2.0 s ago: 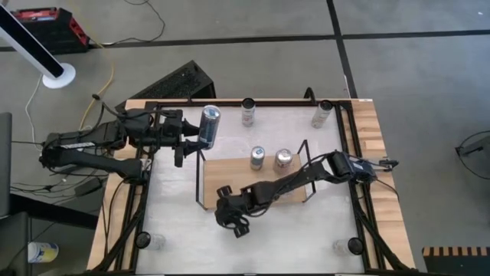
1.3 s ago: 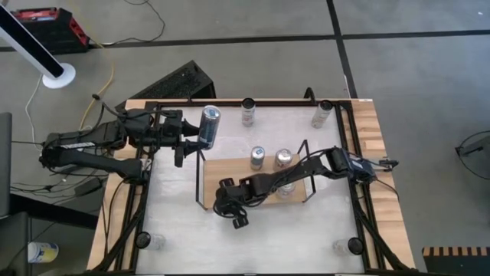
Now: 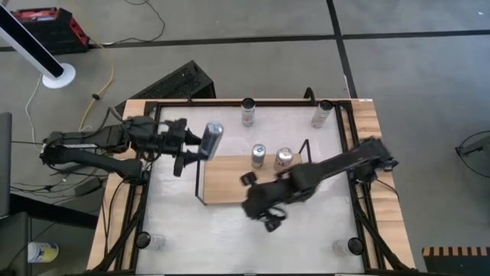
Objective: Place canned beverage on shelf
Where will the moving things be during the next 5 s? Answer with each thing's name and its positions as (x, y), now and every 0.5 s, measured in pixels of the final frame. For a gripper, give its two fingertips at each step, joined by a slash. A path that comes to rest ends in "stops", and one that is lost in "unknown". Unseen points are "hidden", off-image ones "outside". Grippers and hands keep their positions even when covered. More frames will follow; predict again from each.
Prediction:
slim blue beverage can: (211, 141) (214, 181) (222, 191) (226, 195) (222, 198) (221, 199) (220, 199) (220, 199) (219, 199) (220, 199) (232, 195)
robot's left gripper: (209, 143)/(209, 154) (219, 180)/(213, 192) (226, 191)/(220, 203) (224, 193)/(218, 204) (219, 197)/(213, 207) (218, 196)/(212, 206) (218, 196)/(212, 206) (218, 196)/(212, 206) (217, 197)/(211, 207) (218, 196)/(212, 206) (219, 189)/(213, 204)
robot's right gripper: (245, 207)/(244, 207) (255, 183)/(255, 182) (249, 201)/(244, 190) (241, 194)/(237, 178) (243, 198)/(237, 182) (243, 198)/(238, 181) (243, 205)/(236, 185) (236, 211)/(226, 188) (232, 208)/(222, 187) (230, 204)/(223, 187) (241, 197)/(236, 182)

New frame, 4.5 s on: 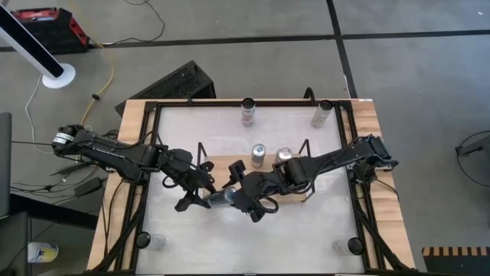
slim blue beverage can: (220, 199) (232, 195) hidden hidden hidden hidden hidden hidden hidden hidden hidden
robot's left gripper: (218, 196)/(212, 206) (219, 189)/(213, 204) (219, 166)/(219, 181) stops
robot's right gripper: (230, 204)/(223, 187) (241, 197)/(236, 182) (264, 171)/(268, 158) (262, 181)/(266, 168) (261, 183)/(266, 170) (258, 185)/(264, 168) (268, 185)/(266, 166) (266, 183)/(258, 166) (267, 187)/(260, 171) (266, 185)/(262, 172) (260, 186)/(264, 172)

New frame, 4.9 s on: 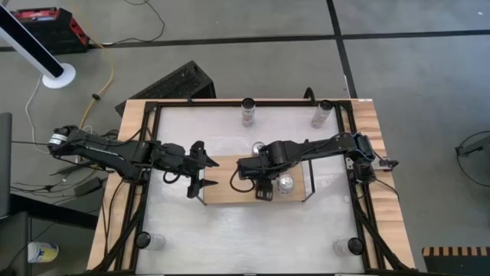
robot's right gripper: (262, 186)/(264, 172) (257, 185)/(264, 172) (258, 187)/(264, 172) (261, 188)/(267, 171) (266, 187)/(265, 169) (263, 191)/(254, 174) (260, 190)/(251, 174) (260, 188)/(257, 175) (259, 183)/(258, 172) (263, 185)/(261, 174) (281, 183)/(281, 182)

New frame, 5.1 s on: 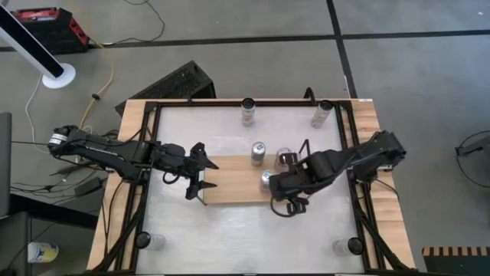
robot's left gripper: (219, 169)/(218, 184) (220, 165)/(220, 181) (236, 160)/(237, 175) (244, 143)/(248, 155) (251, 145)/(252, 148) (256, 148)/(256, 148) stops
robot's right gripper: (282, 185)/(282, 184) (279, 185)/(279, 184) (274, 183)/(274, 183) (274, 184)/(274, 184) (275, 184)/(275, 183) (273, 184)/(273, 183) (271, 183)/(271, 183) (274, 180)/(274, 180) (273, 179)/(273, 178) stops

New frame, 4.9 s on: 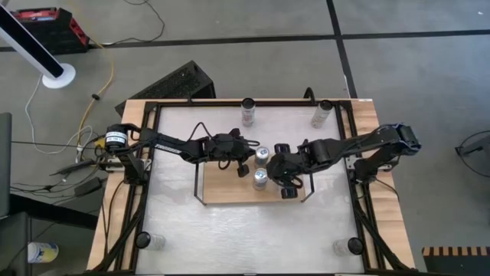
robot's left gripper: (257, 151)/(257, 151) (254, 156)/(254, 156) (250, 167)/(250, 167) (251, 168)/(251, 168) (253, 172)/(253, 172) (255, 174)/(255, 174) (253, 175)/(253, 175) (239, 164)/(239, 164) (217, 156)/(217, 156) (213, 152)/(213, 152) (213, 150)/(213, 157)
robot's right gripper: (272, 177)/(272, 176) (279, 187)/(278, 186) (282, 191)/(282, 191) (281, 187)/(281, 187) (282, 179)/(282, 178) (284, 157)/(284, 157) (290, 138)/(290, 137) (299, 116)/(299, 115) (321, 94)/(322, 94) (325, 104)/(330, 103) (321, 106)/(336, 101)

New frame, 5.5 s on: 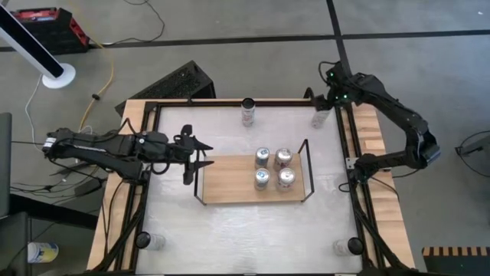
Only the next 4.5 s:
white can with black top: (322, 114) (322, 114) (321, 114) (319, 112) (306, 107) (277, 113) (257, 129) (241, 144) (236, 153) (235, 157)
robot's right gripper: (319, 104)/(336, 100) (317, 107)/(333, 103) (318, 108)/(332, 104) (316, 105)/(328, 103) (306, 101)/(317, 96) (284, 109)/(293, 101) (262, 132)/(267, 119) (243, 139)/(249, 127) (234, 155)/(239, 142) (233, 158)/(239, 146)

